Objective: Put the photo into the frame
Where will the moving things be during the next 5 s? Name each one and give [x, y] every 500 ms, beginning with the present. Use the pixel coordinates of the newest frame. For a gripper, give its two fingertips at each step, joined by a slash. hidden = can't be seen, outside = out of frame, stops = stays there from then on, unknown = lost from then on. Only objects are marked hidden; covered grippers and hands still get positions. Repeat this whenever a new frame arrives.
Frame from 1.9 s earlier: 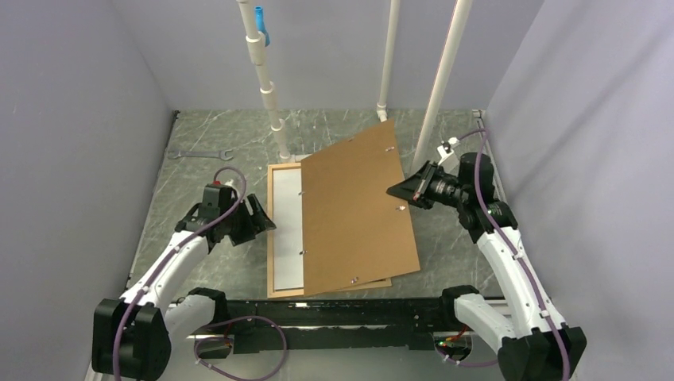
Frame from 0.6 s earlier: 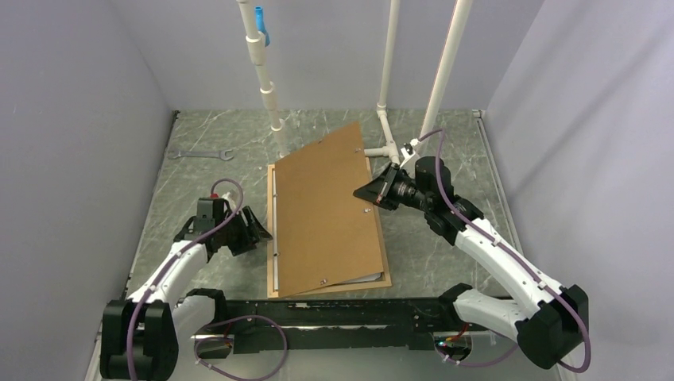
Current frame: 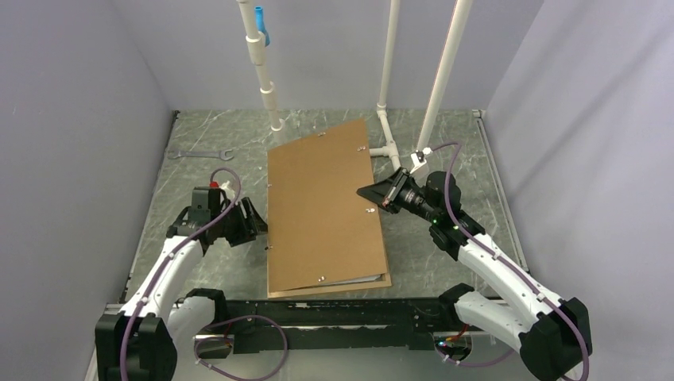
brown backing board: [323, 208] [328, 207] [331, 203] [331, 195] [330, 192] [327, 199] [328, 200] [332, 195] [336, 191] [338, 197] [339, 207]
robot's left gripper: [256, 237]/[271, 230] [257, 239]/[274, 233] [255, 231]/[272, 225] [249, 215]/[266, 210] [241, 213]/[263, 208] [234, 215]/[257, 210] [229, 219]/[250, 216] [248, 226]/[266, 228] [239, 225]/[268, 228] [234, 237]/[260, 234] [253, 244]/[269, 240]
robot's right gripper: [358, 190]/[358, 191] [363, 187]/[363, 187] [369, 188]/[369, 189] [369, 192]/[369, 192] [372, 190]/[372, 190] [369, 195]/[369, 195] [369, 195]/[369, 195] [371, 189]/[371, 189] [375, 187]/[375, 187] [377, 191]/[377, 191] [372, 199]/[372, 199]

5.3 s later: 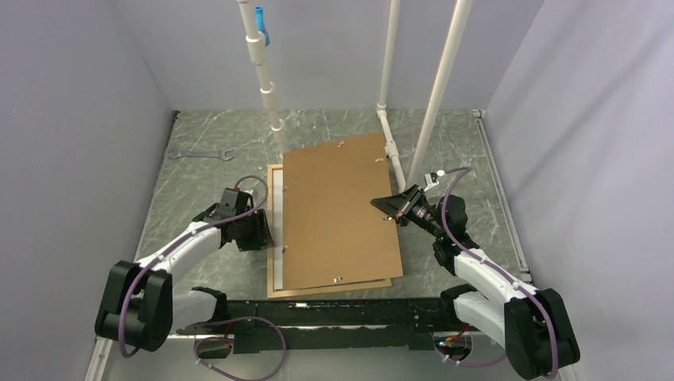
brown backing board: [340, 213] [342, 215] [345, 218] [347, 221] [347, 220] [347, 223] [345, 222] [339, 225] stops
wooden picture frame: [324, 226] [330, 228] [337, 230] stops
white photo sheet: [324, 226] [330, 228] [337, 230] [342, 232] [342, 232] [342, 232] [342, 232] [340, 232] [340, 231] [339, 231] hidden
robot's left gripper: [261, 247]/[273, 244] [285, 241]/[288, 241] [287, 240]/[288, 240] [280, 246]/[292, 245] [278, 250]/[290, 248] [270, 248]/[284, 244] [278, 246]/[293, 241] stops
robot's right gripper: [372, 200]/[372, 200] [375, 206]/[376, 207] [382, 210]/[382, 210] [380, 209]/[380, 209] [380, 209]/[380, 209] [379, 212]/[379, 212] [375, 213]/[375, 213] [371, 218]/[371, 218] [370, 219]/[371, 221] [363, 224]/[379, 234] [361, 225]/[384, 236]

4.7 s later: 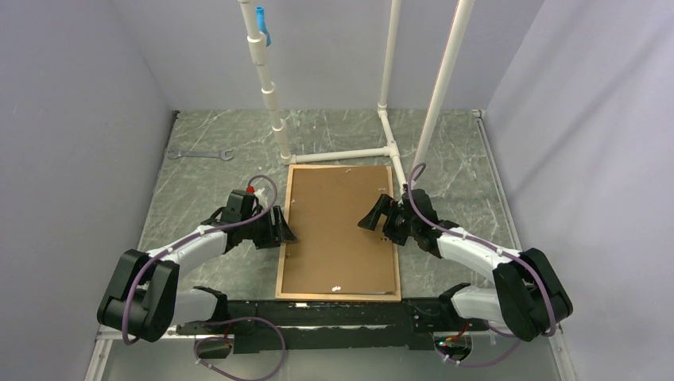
robot's left gripper: [281, 243]/[296, 239] [280, 245]/[294, 241] [277, 246]/[292, 242] [275, 246]/[291, 243] [279, 246]/[295, 246] [274, 254]/[290, 256] [272, 252]/[285, 253] [279, 251]/[284, 251] [274, 243]/[295, 245] stops
robot's right gripper: [359, 223]/[379, 234] [363, 226]/[388, 237] [372, 217]/[399, 228] [378, 237]/[405, 247] [374, 244]/[397, 252] [373, 243]/[394, 249] [373, 243]/[394, 249] [374, 243]/[395, 250] [383, 241]/[405, 246] [381, 243]/[402, 246] [380, 237]/[397, 238]

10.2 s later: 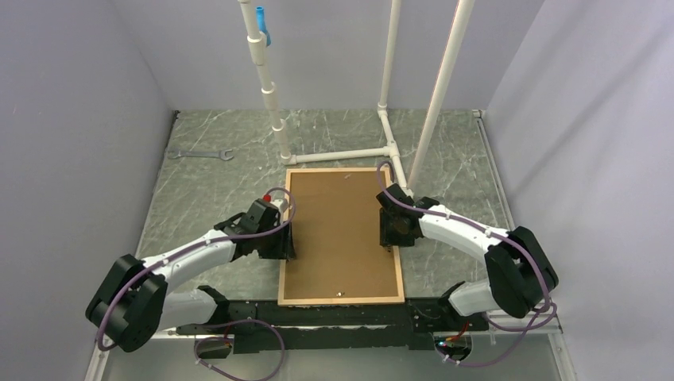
brown backing board: [340, 234] [334, 245] stops
wooden picture frame: [340, 234] [334, 245] stops
robot's left gripper: [283, 256]/[296, 256] [274, 267]/[292, 266] [265, 242]/[287, 238] [268, 212]/[287, 209] [276, 213]/[288, 212] [284, 211]/[284, 211] [276, 211]/[288, 211] [276, 210]/[290, 210] [284, 209]/[286, 208] [281, 210]/[285, 210] [275, 210]/[292, 208]
robot's right gripper: [383, 244]/[396, 244] [375, 255]/[393, 257] [367, 225]/[393, 228] [371, 211]/[397, 217] stops

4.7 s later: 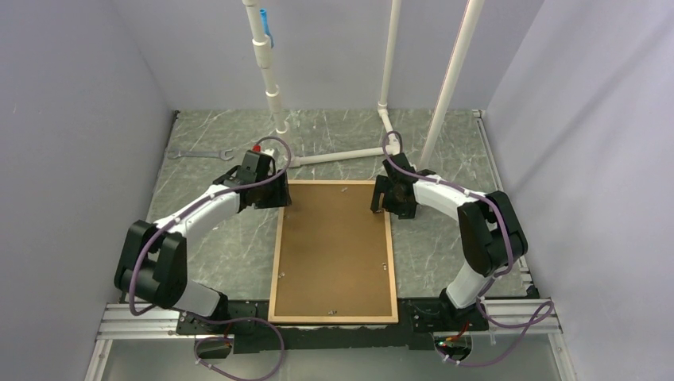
robot's left gripper: [274, 204]/[291, 203] [275, 225]/[290, 222] [275, 228]/[290, 226] [275, 230]/[289, 228] [275, 230]/[289, 228] [275, 231]/[289, 228] [273, 238]/[287, 236] [276, 237]/[290, 235] stops
robot's right gripper: [375, 211]/[398, 216] [371, 207]/[392, 212] [374, 208]/[389, 211] [378, 214]/[392, 217] [387, 216]/[390, 217] [378, 213]/[397, 217] [372, 226]/[396, 229] [374, 215]/[397, 218] [382, 212]/[393, 214] [385, 212]/[390, 213] [369, 199]/[393, 201]

